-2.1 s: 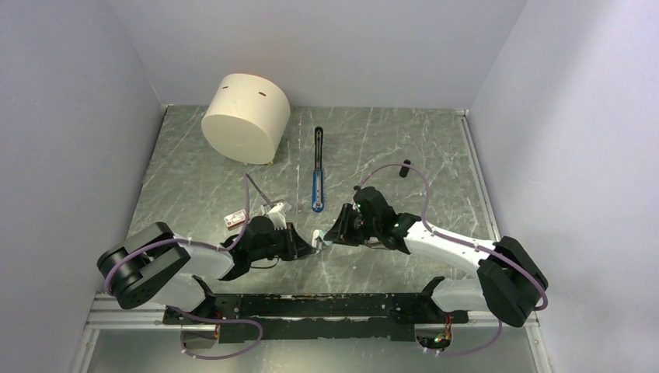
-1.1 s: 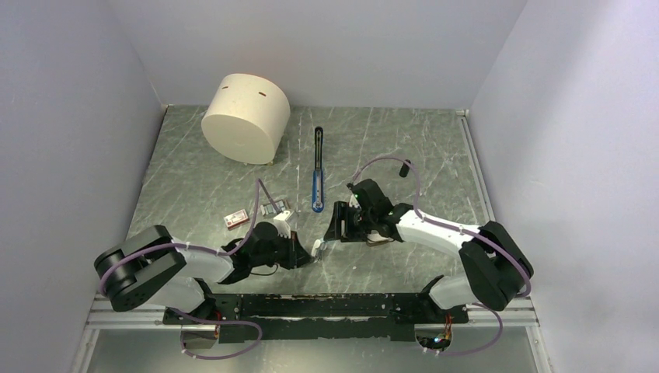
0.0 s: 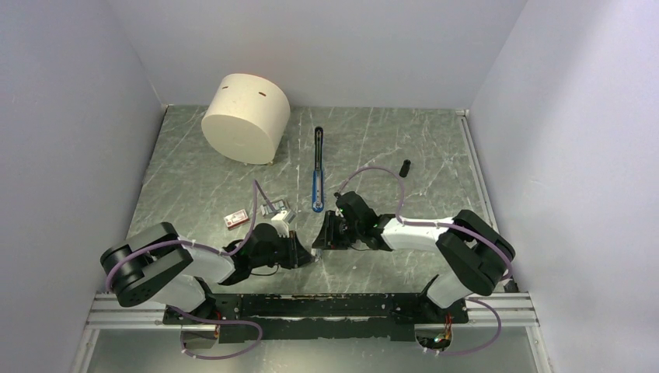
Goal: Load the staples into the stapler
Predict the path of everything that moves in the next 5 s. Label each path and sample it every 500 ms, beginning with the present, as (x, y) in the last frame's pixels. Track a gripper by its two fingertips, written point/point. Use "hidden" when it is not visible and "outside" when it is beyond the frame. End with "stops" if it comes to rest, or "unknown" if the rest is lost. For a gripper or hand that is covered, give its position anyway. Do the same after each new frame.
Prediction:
light blue mini stapler: (317, 248) (327, 237) (346, 211) (348, 201) stops
beige mini stapler: hidden hidden (378, 239) (378, 239) (378, 239) (378, 239) (378, 239) (377, 239) (369, 241) (349, 246) (345, 247)
robot's left gripper: (312, 258)/(314, 258) (306, 254)/(317, 257) (297, 248)/(312, 252) (295, 249)/(311, 253) (294, 249)/(310, 253) (290, 247)/(308, 251) (295, 239)/(312, 244) (296, 244)/(313, 248) (295, 249)/(312, 252) stops
robot's right gripper: (314, 245)/(321, 246) (322, 240)/(329, 240) (341, 211)/(349, 210) (342, 201)/(352, 200) (345, 199)/(356, 199) (344, 189)/(362, 190) (368, 212)/(392, 218) (373, 232)/(388, 241) (368, 233)/(375, 236) (344, 240)/(353, 240) (334, 253)/(350, 253)

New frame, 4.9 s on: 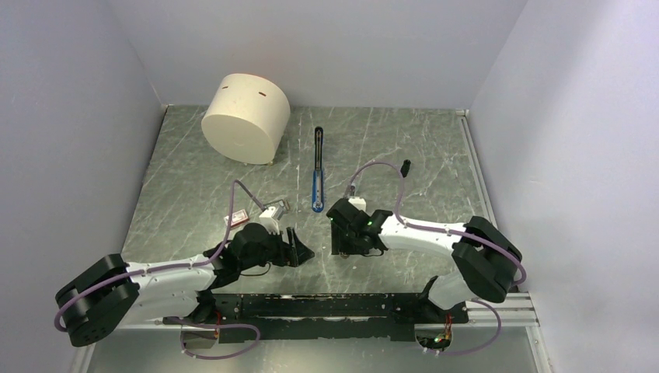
beige mini stapler: (345, 247) (345, 247) (342, 245) (317, 245) (306, 245) (306, 245) (309, 244) (313, 243) (318, 244) stops
robot's left gripper: (296, 250)/(313, 253) (296, 252)/(313, 254) (296, 252)/(313, 255) (299, 251)/(316, 254) (302, 254)/(315, 256) (300, 252)/(307, 253) (302, 255)/(302, 256) (308, 250)/(308, 251) stops
robot's right gripper: (334, 251)/(350, 252) (337, 250)/(350, 251) (338, 246)/(344, 247) (315, 247)/(320, 247) (305, 250)/(310, 251) (305, 249)/(310, 250) (309, 249)/(313, 250) (322, 243)/(327, 244) (331, 237)/(338, 238) (323, 236)/(338, 243) (316, 238)/(328, 245)

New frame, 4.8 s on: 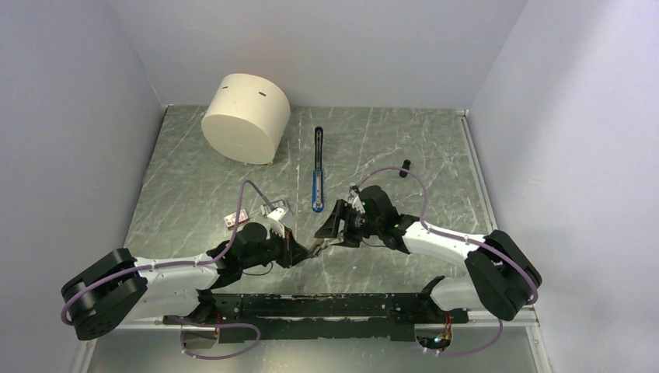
beige mini stapler: (323, 245) (322, 245) (335, 235) (369, 220) (369, 207) (369, 206) (369, 206) (369, 206) hidden hidden hidden
robot's left gripper: (310, 253)/(310, 253) (311, 252)/(311, 252) (294, 239)/(309, 245) (280, 228)/(299, 234) (272, 228)/(293, 234) (267, 225)/(288, 231) (258, 213)/(281, 215) (240, 184)/(270, 186) (234, 178)/(265, 180) (215, 182)/(247, 181) (188, 193)/(221, 184)
robot's right gripper: (316, 235)/(329, 241) (317, 239)/(324, 243) (333, 231)/(340, 233) (364, 219)/(372, 220) (364, 207)/(373, 208) (364, 207)/(375, 208) (365, 181)/(382, 184) (358, 172)/(373, 172) (314, 194)/(325, 191) (270, 200)/(280, 195) (264, 209)/(271, 206)

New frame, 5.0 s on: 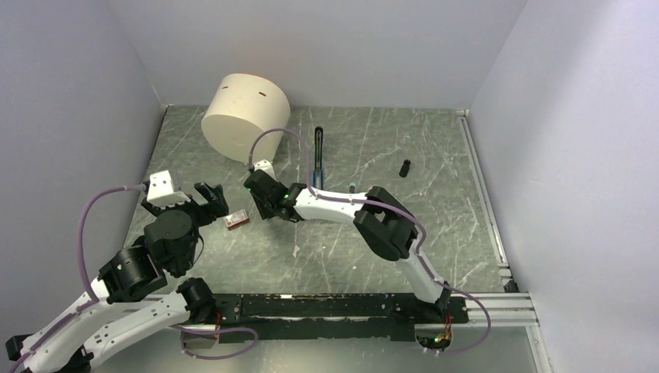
robot's right gripper: (264, 209)/(271, 206) (265, 207)/(269, 205) (265, 209)/(271, 206) (265, 209)/(270, 207) (267, 205)/(272, 203) (275, 188)/(282, 186) (275, 194)/(284, 191) (273, 199)/(281, 196) (275, 205)/(281, 202) stops

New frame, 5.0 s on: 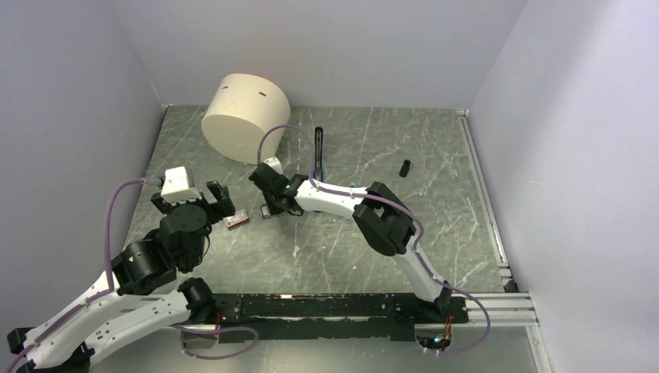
robot's right gripper: (275, 208)/(280, 206) (275, 208)/(278, 206) (280, 207)/(283, 205) (312, 237)/(315, 236) (312, 241)/(321, 239) (312, 238)/(319, 236) (313, 239)/(318, 237) (315, 237)/(319, 236) (338, 207)/(342, 207) (346, 200)/(350, 201) (347, 201)/(351, 201)

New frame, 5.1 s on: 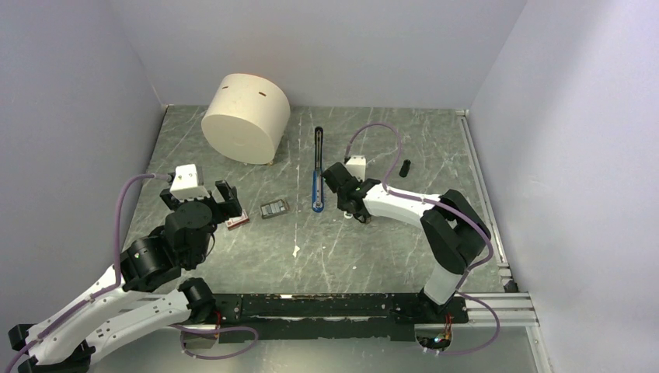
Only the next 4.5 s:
robot's right gripper: (348, 201)/(352, 202) (349, 203)/(352, 203) (348, 203)/(352, 203) (348, 204)/(352, 205) (347, 205)/(353, 205) (343, 197)/(349, 197) (301, 204)/(307, 202) (272, 207)/(281, 203) (270, 205)/(281, 201) (276, 206)/(285, 202)

